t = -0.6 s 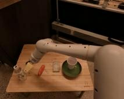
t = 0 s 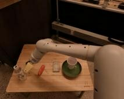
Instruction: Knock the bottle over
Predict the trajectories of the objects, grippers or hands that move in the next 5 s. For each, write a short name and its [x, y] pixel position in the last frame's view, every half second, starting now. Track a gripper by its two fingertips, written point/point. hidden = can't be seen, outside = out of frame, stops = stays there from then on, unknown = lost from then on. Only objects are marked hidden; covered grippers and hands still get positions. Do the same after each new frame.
robot's right gripper: [24, 72]/[30, 60] [24, 72]/[30, 60] [24, 72]/[30, 60] [25, 71]/[30, 61] [25, 70]/[29, 62] [27, 67]/[28, 65] [27, 67]/[27, 66] stops

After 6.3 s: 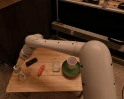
robot's right gripper: [16, 68]/[21, 56] [19, 60]/[22, 53] [19, 55]/[20, 54] [8, 62]/[8, 61] [2, 67]/[3, 66] [4, 68]/[4, 66] [4, 68]/[4, 67] [5, 68]/[5, 67] [7, 67]/[7, 66] [8, 68]/[8, 67] [9, 68]/[10, 67]

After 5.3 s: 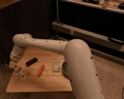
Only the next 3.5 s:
clear plastic bottle: [20, 73] [21, 73] [21, 73] [22, 73] [22, 73] [23, 73] [24, 73] [24, 73]
robot's right gripper: [10, 67]/[10, 66] [11, 67]/[12, 66] [12, 67]/[13, 66] [13, 67]/[14, 66] [14, 67]/[15, 66] [16, 67]/[17, 66] [19, 67]/[19, 66] [20, 67]/[20, 66]

